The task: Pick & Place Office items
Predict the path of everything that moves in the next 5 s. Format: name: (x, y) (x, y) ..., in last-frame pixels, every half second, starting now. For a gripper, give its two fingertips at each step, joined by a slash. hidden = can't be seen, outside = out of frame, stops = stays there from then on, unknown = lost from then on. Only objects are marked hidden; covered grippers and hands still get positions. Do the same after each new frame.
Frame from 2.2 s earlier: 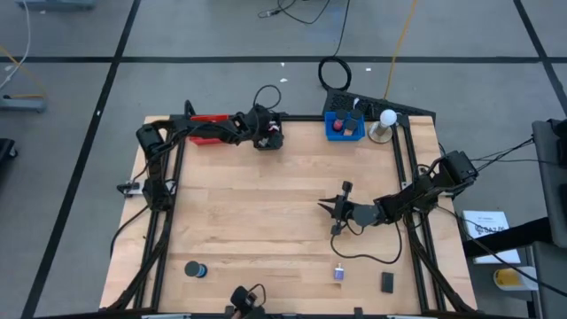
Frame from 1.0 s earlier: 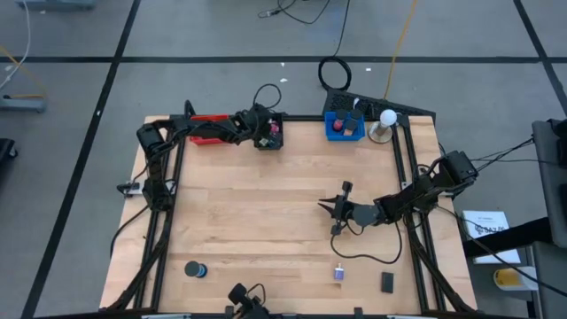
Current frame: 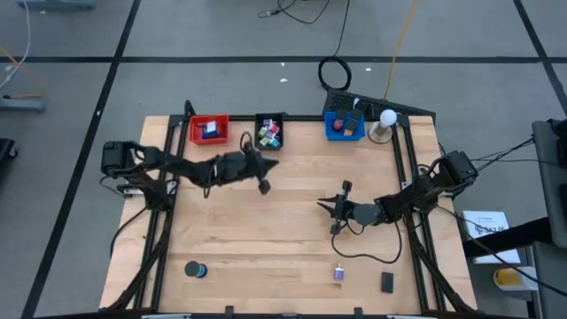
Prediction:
robot's left gripper: (278, 161)/(279, 162) (278, 189)/(278, 189) (271, 217)/(271, 217) (255, 233)/(255, 234) (245, 237)/(245, 238) (212, 239)/(212, 240) (191, 256)/(192, 260) (190, 266)/(195, 284) (192, 260)/(201, 281) (187, 256)/(198, 275) (188, 257)/(196, 277)
robot's right gripper: (317, 202)/(318, 200) (316, 201)/(317, 198) (315, 203)/(316, 201) (316, 203)/(316, 203) (312, 215)/(312, 215) stops

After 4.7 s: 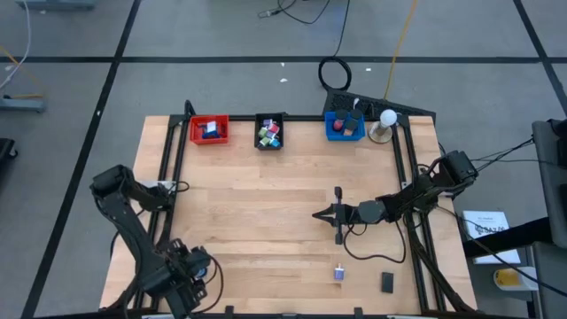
blue cylinder with dark cap: (196, 269) hidden hidden (237, 237) (277, 186) (285, 181) stops
robot's left gripper: (187, 257)/(197, 277) (188, 257)/(197, 277) (189, 260)/(194, 272) (223, 220)/(225, 233) (271, 178)/(273, 189) (286, 170)/(287, 181) (286, 169)/(287, 181) (285, 167)/(286, 183) (280, 165)/(281, 176) (274, 182)/(275, 187) (255, 185)/(256, 186)
robot's right gripper: (312, 215)/(312, 215) (312, 215)/(312, 215) (312, 215)/(312, 215) (312, 215)/(312, 215) (313, 216)/(313, 215) (313, 216)/(313, 216) (313, 216)/(313, 216) (313, 216)/(313, 216) (313, 216)/(313, 216) (312, 210)/(312, 210) (312, 200)/(312, 200)

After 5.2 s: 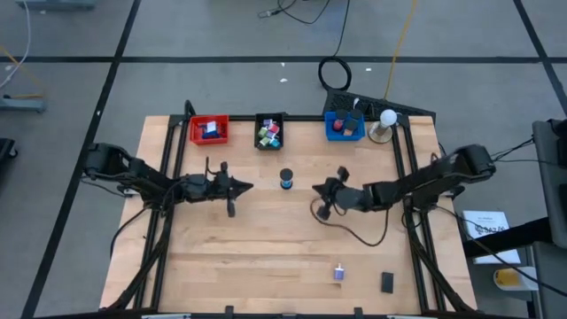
robot's right gripper: (312, 187)/(312, 187) (308, 176)/(311, 171) (295, 183)/(302, 170) (282, 184)/(290, 166) (278, 181)/(285, 169) (287, 174)/(293, 164) (316, 172)/(324, 163) (320, 171)/(329, 160) (325, 176)/(334, 163) (326, 175)/(332, 166) (326, 135)/(333, 128)

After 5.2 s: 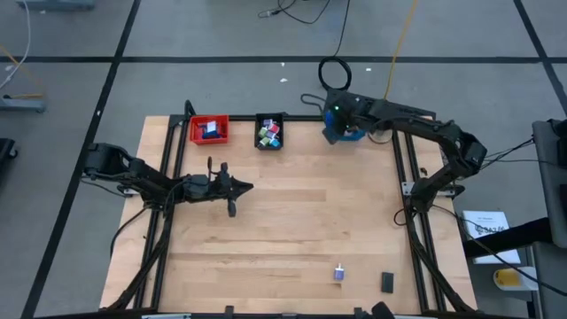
robot's left gripper: (254, 185)/(254, 187) (254, 185)/(254, 187) (254, 185)/(254, 187) (254, 185)/(254, 187) (254, 186)/(254, 187) (254, 186)/(254, 187) (255, 184)/(255, 185) (273, 200)/(273, 201) (290, 209)/(291, 209) stops
robot's right gripper: (333, 128)/(342, 122) (335, 126)/(344, 120) (334, 123)/(342, 117) (332, 129)/(340, 123) (330, 129)/(340, 121) (338, 121)/(346, 115) (340, 127)/(340, 126) (331, 147)/(331, 147) (340, 176)/(340, 176) (337, 194)/(337, 194) (333, 212)/(334, 211)

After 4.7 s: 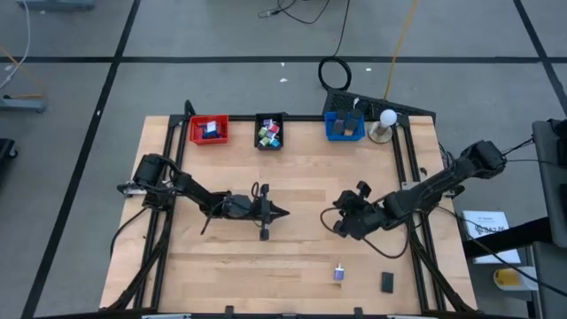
black rectangular eraser: (387, 283) (387, 283) hidden hidden hidden hidden hidden hidden hidden hidden (271, 206)
robot's left gripper: (289, 213)/(289, 213) (290, 211)/(290, 212) (289, 211)/(290, 212) (289, 212)/(289, 213) (289, 212)/(289, 213) (289, 212)/(289, 212) (272, 198)/(272, 198) (259, 188)/(259, 188) stops
robot's right gripper: (333, 203)/(333, 203) (340, 219)/(341, 218) (359, 248)/(359, 248) (382, 282)/(388, 279) (382, 284)/(396, 279) (383, 286)/(393, 282) (368, 263)/(376, 257) (311, 215)/(315, 207) (281, 195)/(287, 189) (274, 201)/(278, 194) (272, 211)/(273, 200)

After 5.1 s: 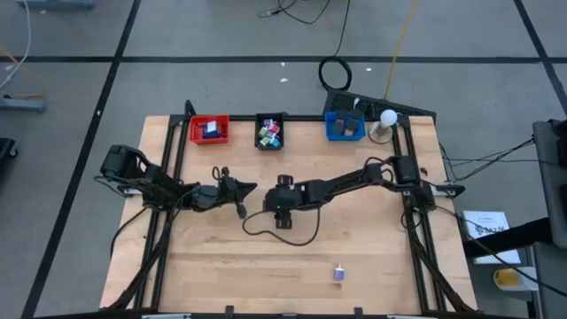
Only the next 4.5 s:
black rectangular eraser: (271, 206) (271, 206) (271, 206) (271, 206) (271, 206) (271, 206) (268, 199) (266, 193) hidden hidden
robot's left gripper: (257, 185)/(258, 186) (258, 186)/(258, 187) (261, 192)/(261, 192) (270, 194)/(270, 198) (275, 198)/(277, 213) (271, 195)/(272, 211) (271, 200)/(271, 208) (254, 174)/(256, 183) (215, 141)/(221, 147) (203, 123)/(211, 125)
robot's right gripper: (272, 210)/(273, 197) (287, 207)/(287, 199) (317, 200)/(317, 199) (334, 196)/(334, 195) stops

